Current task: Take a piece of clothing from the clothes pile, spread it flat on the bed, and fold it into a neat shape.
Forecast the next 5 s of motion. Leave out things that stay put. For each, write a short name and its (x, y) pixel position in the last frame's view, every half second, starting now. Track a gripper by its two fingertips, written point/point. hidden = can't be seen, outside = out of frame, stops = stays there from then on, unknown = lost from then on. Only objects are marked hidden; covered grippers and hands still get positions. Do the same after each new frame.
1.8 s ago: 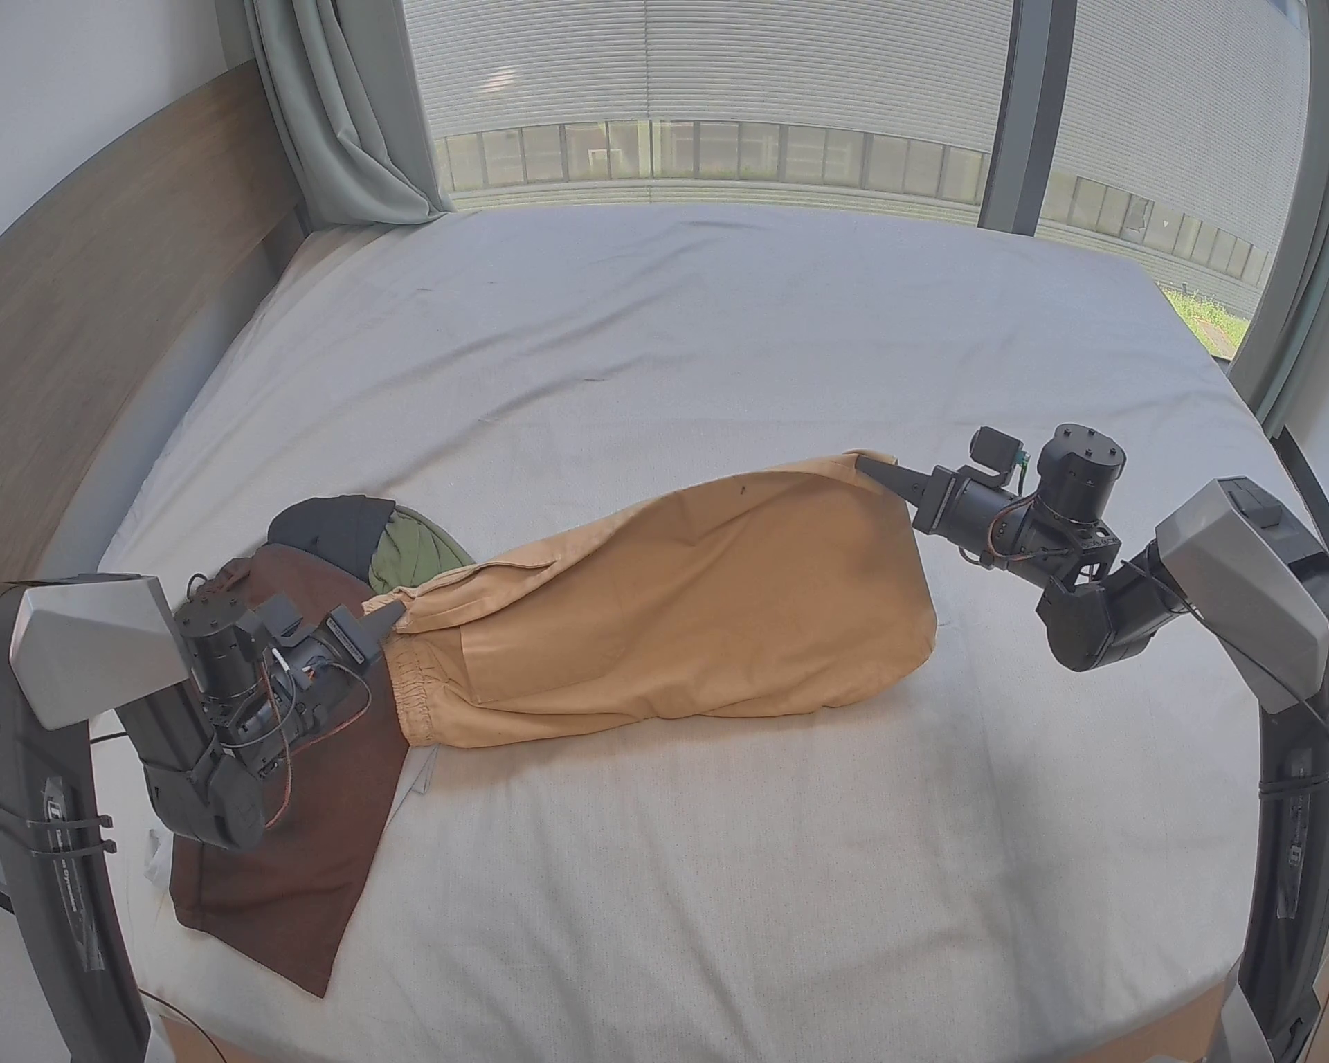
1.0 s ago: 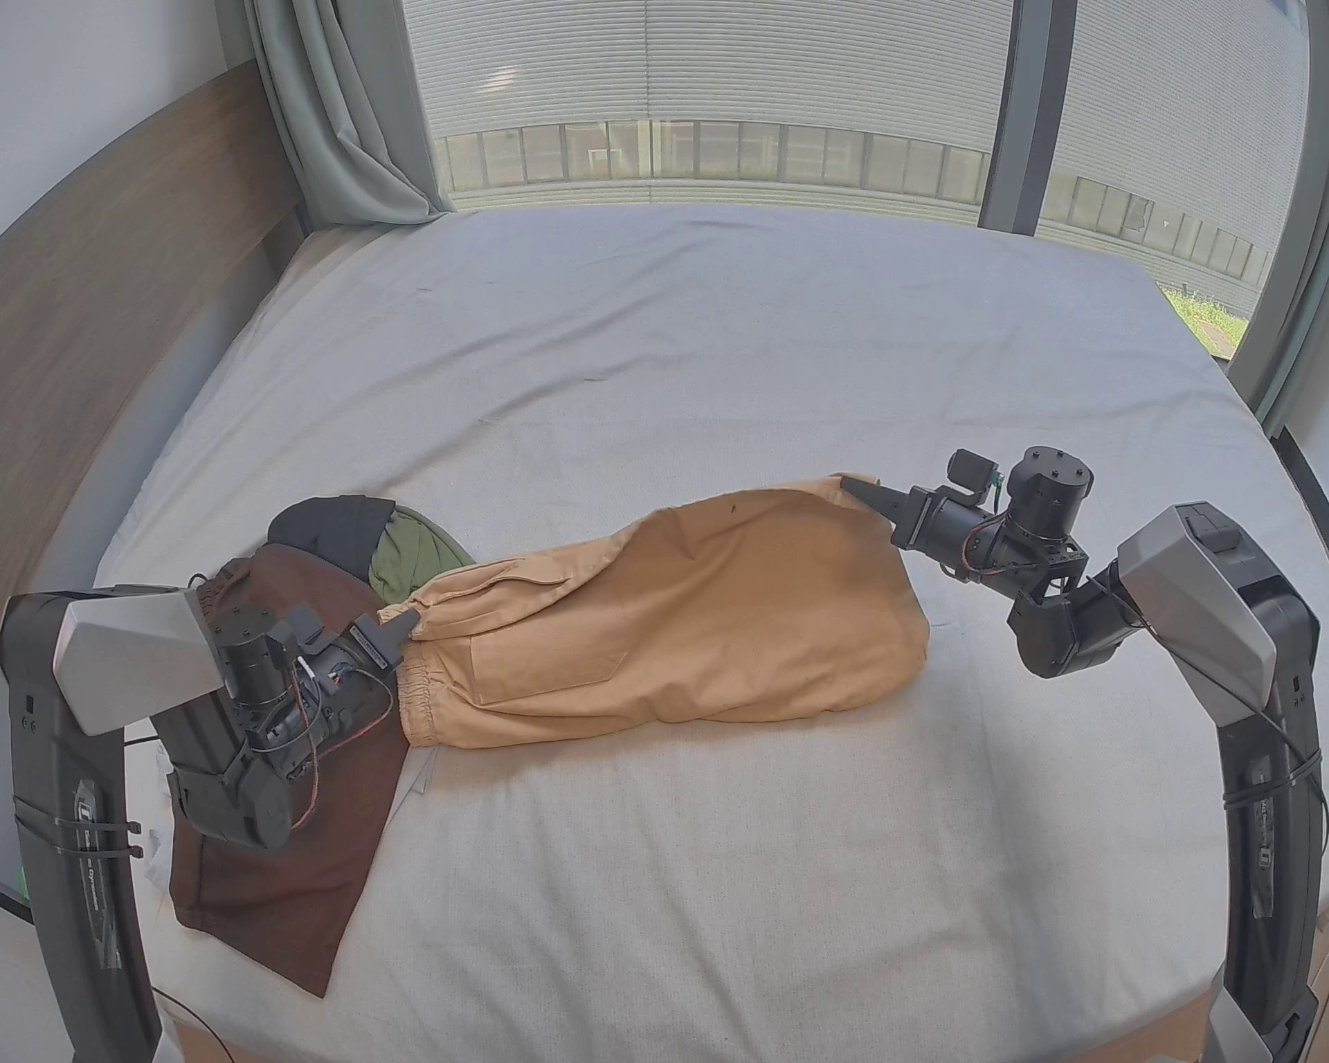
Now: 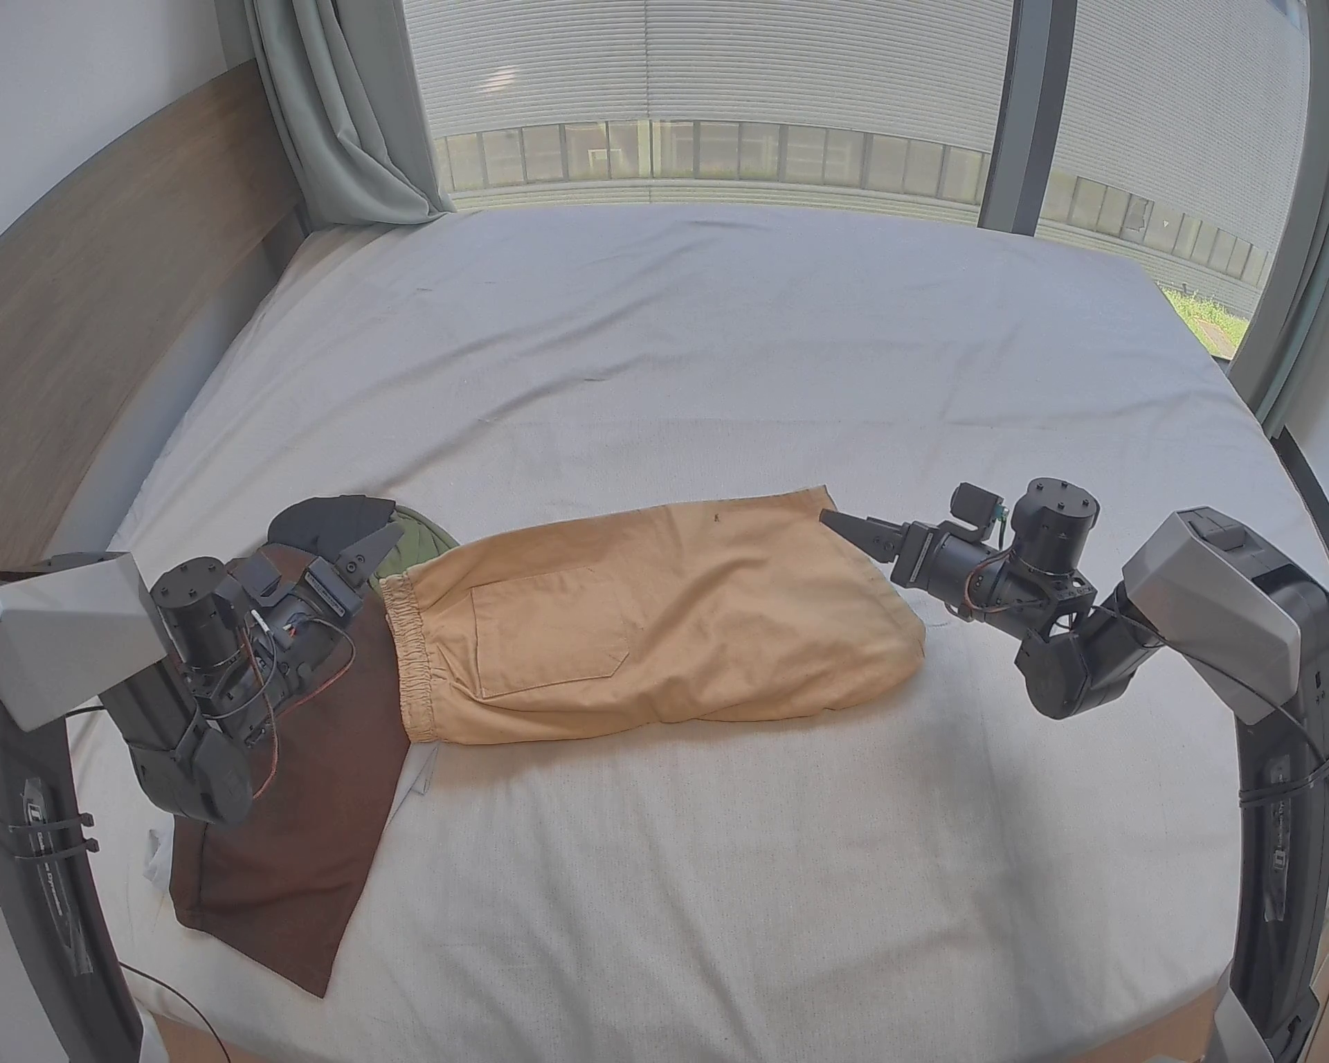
robot's left gripper: (365, 585)/(401, 534) (371, 580)/(407, 529) (383, 580)/(420, 531) (388, 607)/(445, 594) (386, 639)/(456, 659) (373, 633)/(445, 667) (368, 633)/(440, 665) (369, 635)/(441, 667) (372, 638)/(444, 670) stops
robot's right gripper: (825, 514)/(870, 520) (838, 555)/(883, 557) (850, 575)/(895, 578) (838, 591)/(884, 592) (832, 603)/(878, 604) (815, 619)/(862, 624) (801, 673)/(851, 678) (786, 707)/(837, 710) (766, 707)/(818, 712) (748, 677)/(799, 690) (740, 668)/(790, 681)

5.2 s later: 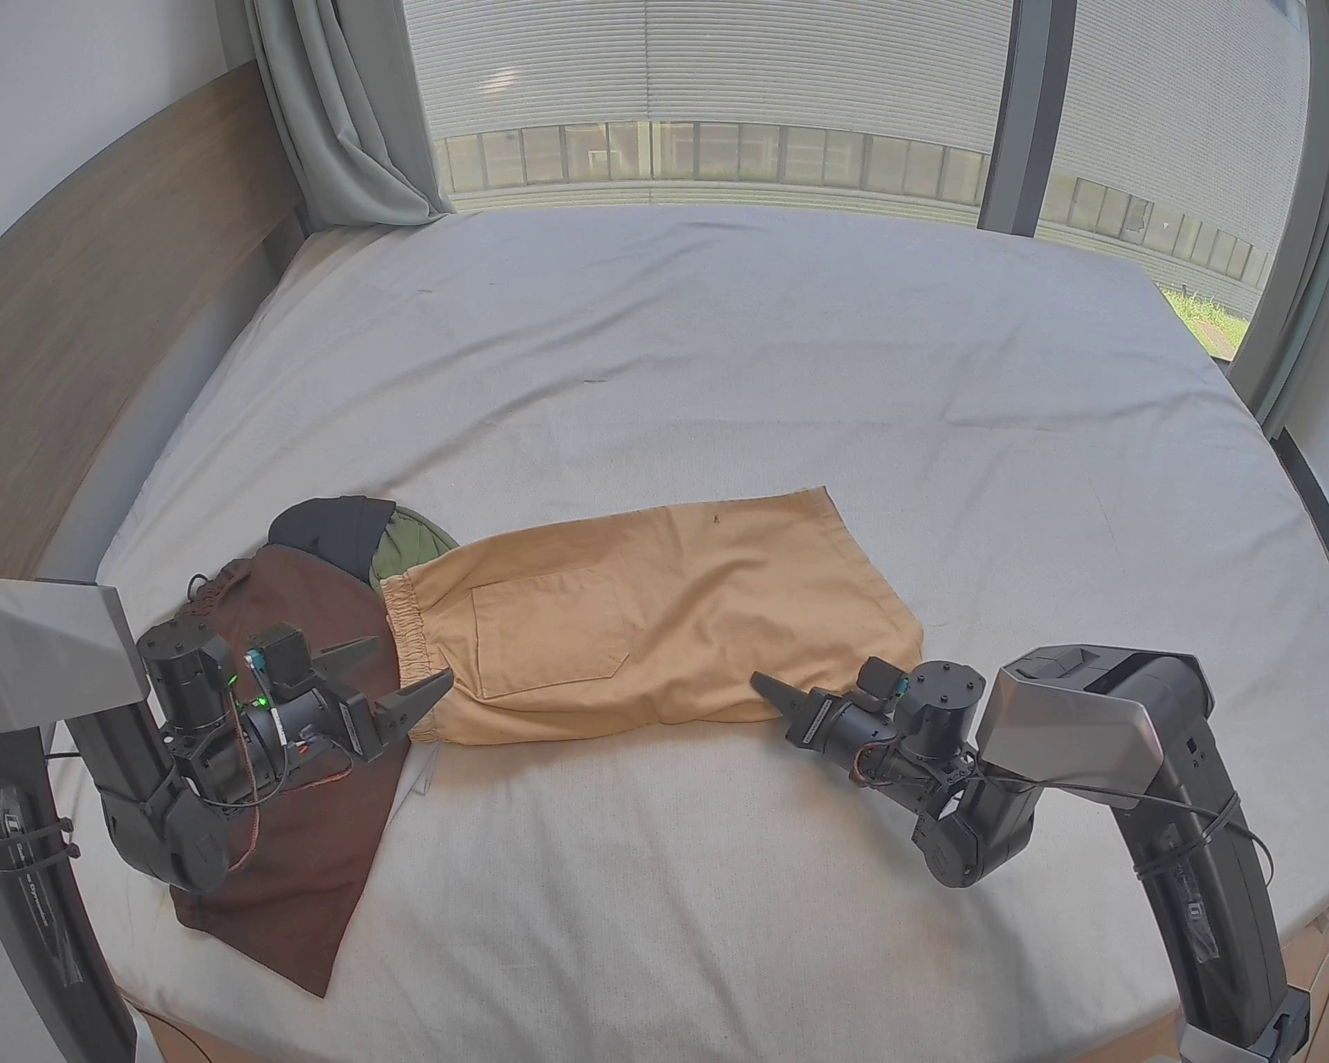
tan shorts: (654, 621) (658, 625) (677, 651) (708, 693) (732, 725) (740, 736) (748, 747) stops
robot's left gripper: (379, 645)/(450, 677) (388, 642)/(455, 671) (397, 649)/(461, 680) (399, 654)/(463, 685) (400, 660)/(464, 691) (401, 660)/(465, 692) (408, 669)/(471, 699) (410, 666)/(473, 695) (409, 659)/(473, 689) (416, 663)/(479, 693) (419, 665)/(482, 696)
robot's right gripper: (757, 678)/(776, 683) (773, 686)/(777, 687) (789, 712)/(793, 713) (823, 769)/(827, 770) (852, 814)/(857, 814) (855, 823)/(860, 824) (859, 834)/(863, 834) (821, 870)/(888, 868) (822, 924)/(879, 902) (837, 837)/(888, 821) (865, 734)/(916, 736)

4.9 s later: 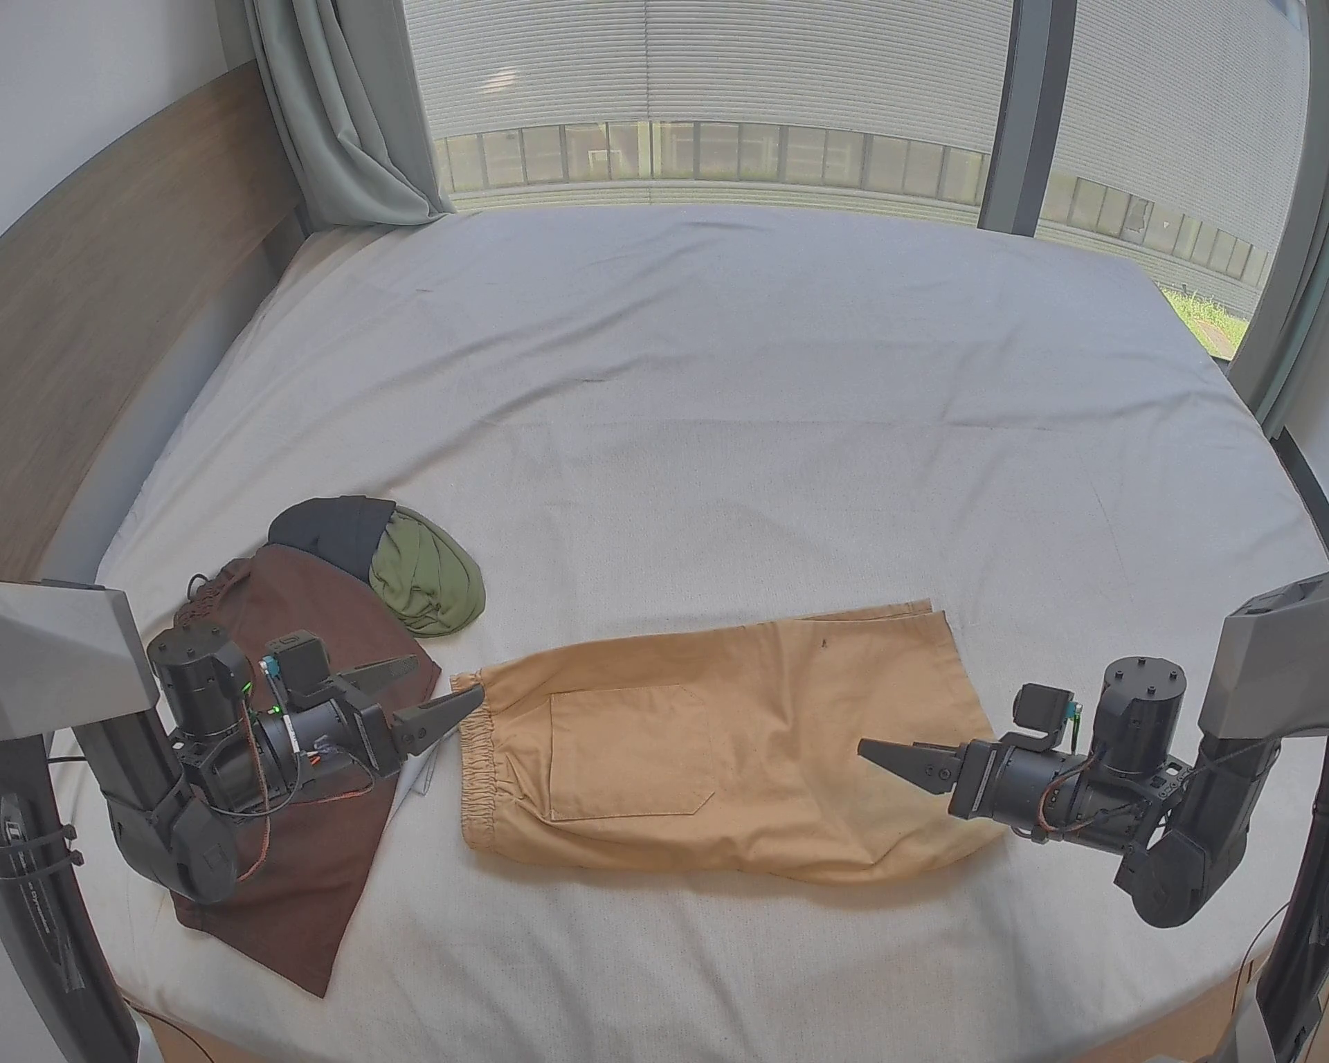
tan shorts: (748, 750) (748, 750) (748, 750) (748, 750) (748, 750) (748, 750) (748, 750) (745, 749) (730, 748) (715, 748) (699, 752)
robot's left gripper: (418, 663)/(481, 694) (420, 665)/(482, 696) (429, 697)/(487, 726) (435, 742)/(491, 763) (452, 778)/(507, 795) (470, 797)/(522, 801) (488, 791)/(538, 770) (499, 783)/(551, 754) (523, 765)/(529, 762) (499, 747)/(504, 744) (480, 738)/(484, 735)
robot's right gripper: (863, 743)/(914, 744) (869, 725)/(921, 730) (867, 731)/(919, 737) (858, 747)/(912, 752) (854, 754)/(909, 759) (849, 761)/(904, 765) (849, 761)/(904, 765) (850, 761)/(904, 765) (849, 759)/(904, 763) (848, 796)/(906, 792) (846, 819)/(906, 811)

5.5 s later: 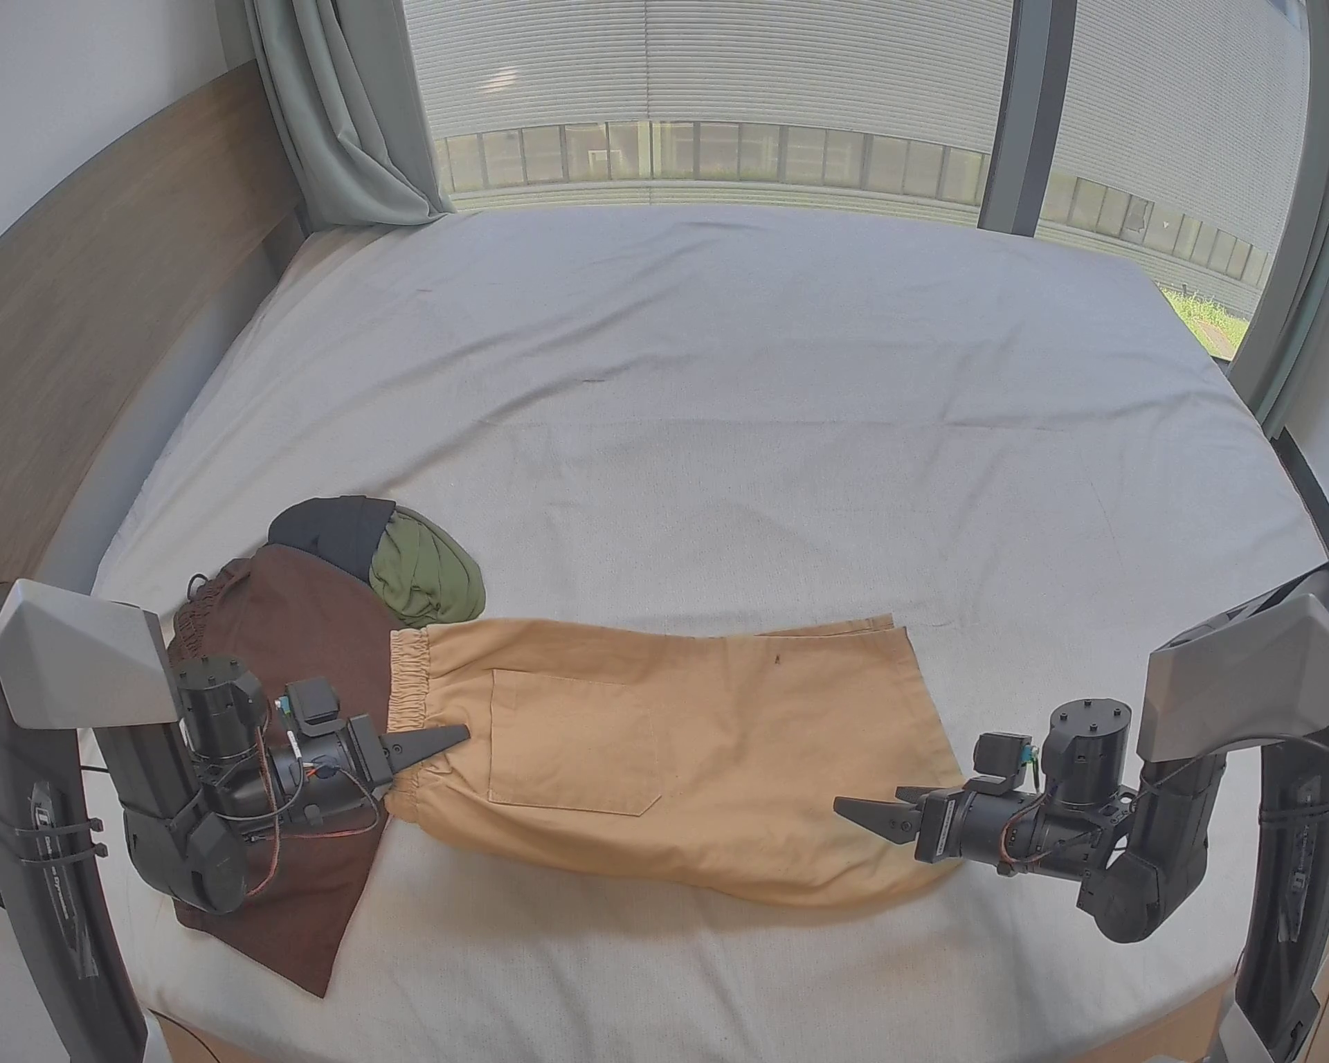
tan shorts: (683, 758) (652, 760) (621, 758) (639, 764) (658, 767) (678, 769) (697, 771) (716, 773) (736, 776) (752, 785) (755, 787)
robot's left gripper: (461, 737)/(465, 734) (426, 725)/(429, 721) (391, 711)/(393, 708) (426, 716)/(429, 714) (477, 718)/(482, 716) (516, 714)/(521, 713) (576, 709)/(581, 707) (631, 703)/(635, 700) (689, 716)/(694, 714) (727, 742)/(733, 740) (742, 739)/(748, 737)
robot's right gripper: (838, 799)/(898, 788) (821, 793)/(882, 777) (818, 789)/(879, 771) (818, 788)/(878, 770) (818, 787)/(878, 769) (812, 789)/(873, 770) (810, 783)/(871, 764) (810, 755)/(871, 738) (812, 737)/(872, 722) (819, 712)/(878, 701) (820, 706)/(878, 694)

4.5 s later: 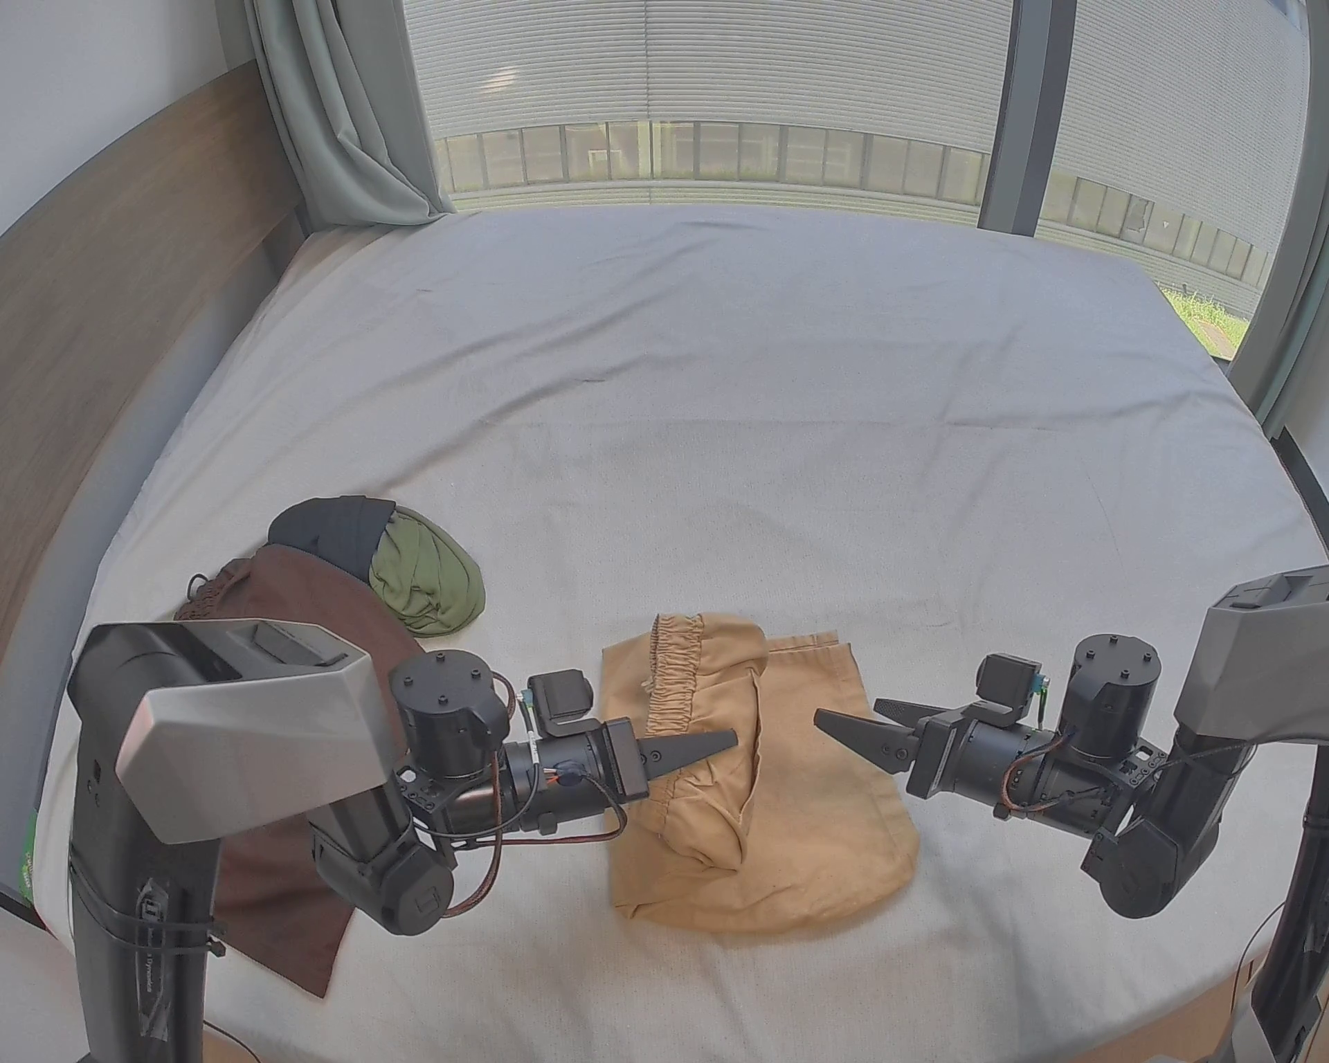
robot's left gripper: (727, 742)/(733, 740) (742, 739)/(748, 737) (721, 746)/(768, 729) (671, 749)/(719, 739) (596, 735)/(637, 720) (530, 719)/(563, 715) (515, 718)/(551, 725) stops
robot's right gripper: (819, 712)/(878, 701) (820, 706)/(878, 694) (819, 708)/(877, 696) (815, 720)/(872, 710) (797, 782)/(857, 767) (791, 844)/(853, 827) (792, 870)/(855, 851) (814, 783)/(874, 772) (844, 741)/(901, 734) stops

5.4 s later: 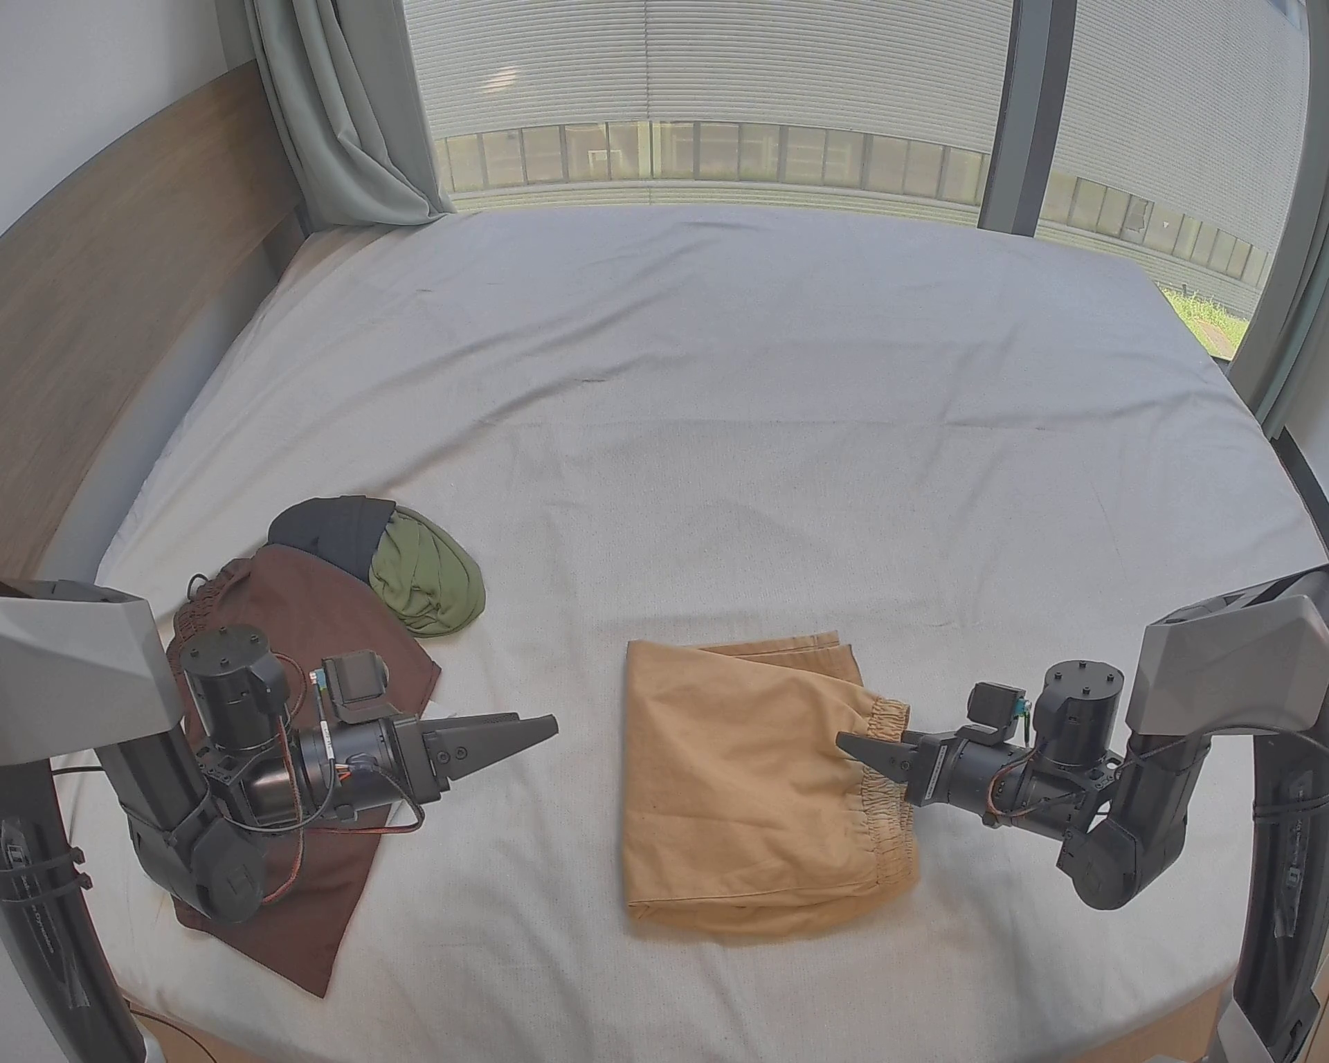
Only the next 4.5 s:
robot's left gripper: (517, 720)/(553, 729) (518, 721)/(554, 730) (518, 722)/(555, 731) (519, 722)/(555, 731) (519, 724)/(555, 733) (519, 723)/(555, 732) (517, 723)/(554, 731) (517, 722)/(553, 731) (499, 703)/(543, 742) (418, 662)/(489, 727)
robot's right gripper: (842, 734)/(885, 729) (884, 716)/(887, 716) (895, 713)/(899, 712) (873, 746)/(932, 733) (881, 812)/(940, 791) (865, 857)/(923, 835) (825, 858)/(882, 845) (816, 850)/(869, 840) (838, 846)/(850, 844) (838, 842)/(850, 840)

